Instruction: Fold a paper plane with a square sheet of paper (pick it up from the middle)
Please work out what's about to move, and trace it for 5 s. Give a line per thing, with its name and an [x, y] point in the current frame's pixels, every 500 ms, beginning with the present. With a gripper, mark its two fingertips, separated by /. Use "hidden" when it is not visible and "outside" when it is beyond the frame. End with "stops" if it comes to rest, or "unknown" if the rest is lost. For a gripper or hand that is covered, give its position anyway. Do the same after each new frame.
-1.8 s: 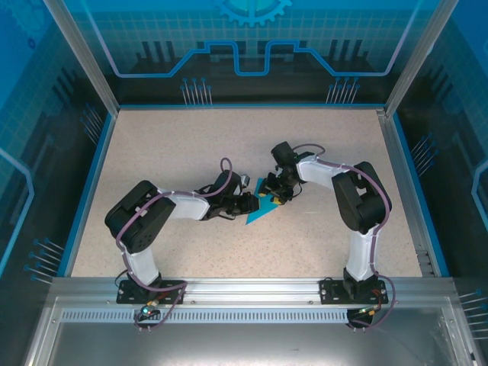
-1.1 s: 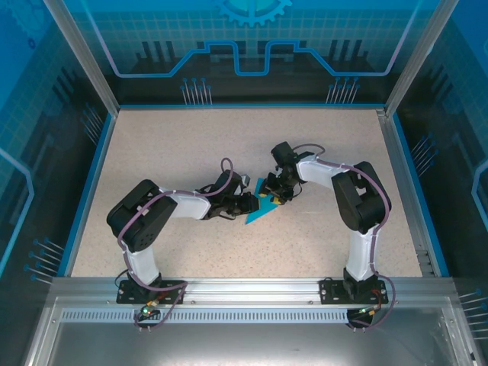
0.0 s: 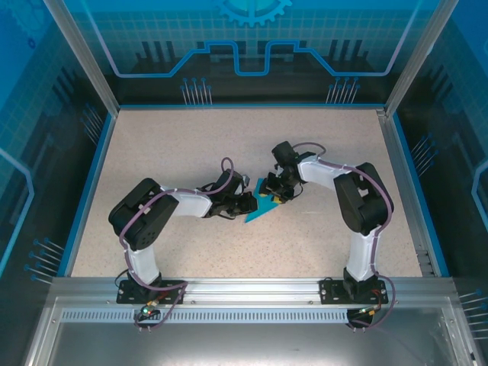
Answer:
robot's right gripper: [262, 196]/[272, 200] [261, 189]/[262, 189] [259, 197]/[259, 197] [261, 200]/[261, 200] [267, 195]/[267, 195] [257, 198]/[257, 198] [260, 199]/[260, 199] [277, 184]/[277, 184] [267, 183]/[267, 183] [275, 186]/[275, 186] [266, 190]/[266, 190]

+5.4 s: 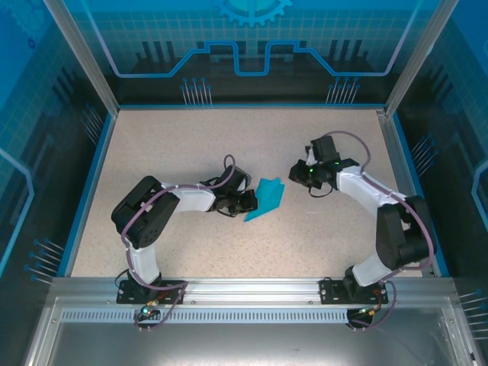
robot's left gripper: [256, 208]/[256, 208] [256, 208]/[256, 208] [256, 208]/[256, 208] [256, 208]/[256, 208] [256, 208]/[256, 208] [256, 208]/[256, 208] [258, 209]/[260, 208] [254, 216]/[256, 216] [253, 217]/[256, 217] [253, 218]/[255, 217] [250, 221]/[251, 221]
robot's right gripper: [290, 177]/[294, 178] [263, 194]/[264, 194] [274, 187]/[274, 187] [274, 177]/[275, 178] [259, 198]/[259, 198] [261, 203]/[261, 203] stops

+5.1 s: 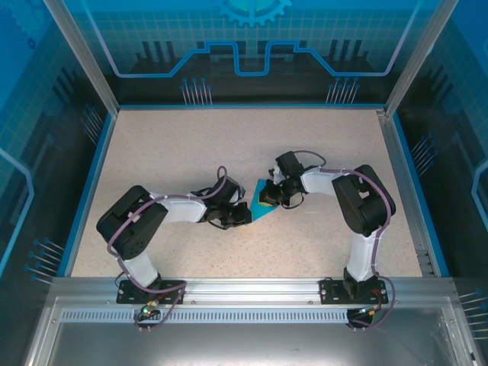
robot's right gripper: [261, 203]/[261, 203] [261, 203]/[261, 203] [260, 203]/[260, 203] [255, 204]/[255, 204] [254, 213]/[254, 213] [254, 213]/[254, 213] [268, 194]/[268, 194] [266, 187]/[266, 187] [254, 205]/[254, 205] [277, 179]/[277, 179] [278, 175]/[286, 179]

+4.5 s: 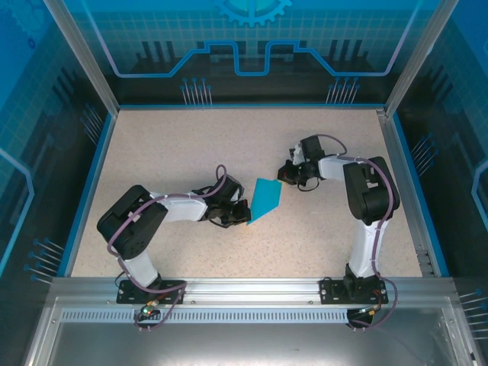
blue folded paper: [264, 198] [262, 201] [261, 201] [261, 201] [260, 196] [257, 176] [256, 163] [254, 165] [239, 167] [225, 169] [221, 174]
robot's left gripper: [249, 220]/[249, 220] [246, 218]/[254, 216] [234, 196]/[250, 190] [225, 198]/[245, 189] [223, 198]/[242, 186] [235, 189]/[246, 175] [249, 178]/[252, 172] [250, 177]/[251, 174] [246, 180]/[247, 179] [221, 175]/[222, 175] [219, 189]/[221, 190]
robot's right gripper: [277, 179]/[277, 179] [278, 176]/[286, 180] [262, 196]/[271, 201] [258, 195]/[265, 199] [255, 195]/[256, 195] [258, 168]/[258, 168] [254, 159]/[255, 159] [254, 161]/[255, 162] [267, 160]/[274, 169] [283, 167]/[300, 176] [286, 171]/[304, 181]

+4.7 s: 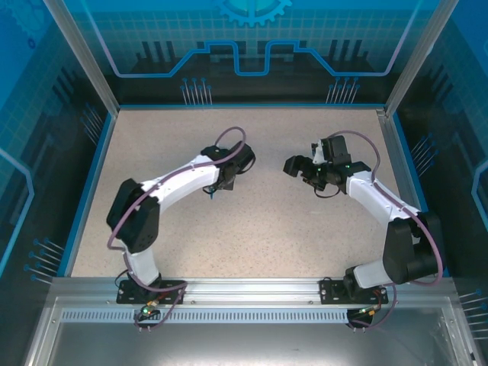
blue folded paper: [219, 169] [223, 177] [228, 185] [230, 189] [237, 190] [247, 190] stops
robot's left gripper: [211, 180]/[212, 181] [226, 193]/[234, 194] [214, 181]/[234, 175] [181, 199]/[201, 185] [180, 198]/[199, 183] [187, 197]/[206, 183] [205, 197]/[222, 184] [224, 203]/[236, 192] [235, 202]/[246, 193] [237, 201]/[246, 194] [242, 196]/[246, 193]
robot's right gripper: [286, 169]/[303, 179] [286, 174]/[304, 184] [268, 184]/[287, 189] [218, 199]/[231, 199] [226, 209]/[239, 208] [251, 204]/[262, 200] [243, 194]/[253, 194] [250, 197]/[259, 199] [253, 195]/[259, 199] stops

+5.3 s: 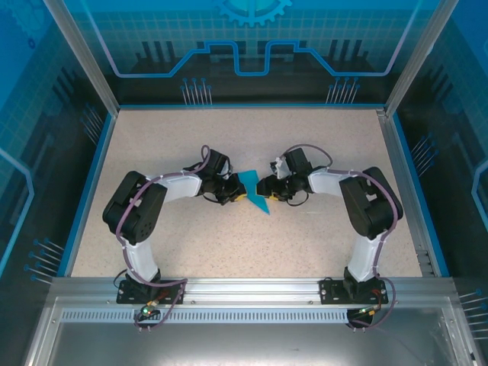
robot's left gripper: [245, 195]/[245, 195] [247, 198]/[247, 198] [247, 196]/[247, 196] [247, 196]/[247, 196] [230, 185]/[239, 178] [225, 190]/[233, 183] [239, 190]/[244, 185] [244, 194]/[249, 189] [247, 196]/[252, 192] [249, 197]/[253, 193] [251, 196]/[254, 194]
robot's right gripper: [256, 193]/[265, 196] [258, 204]/[270, 196] [252, 210]/[260, 200] [252, 201]/[256, 196] [253, 200]/[254, 199] [255, 199]/[255, 199] [255, 200]/[256, 200] stops

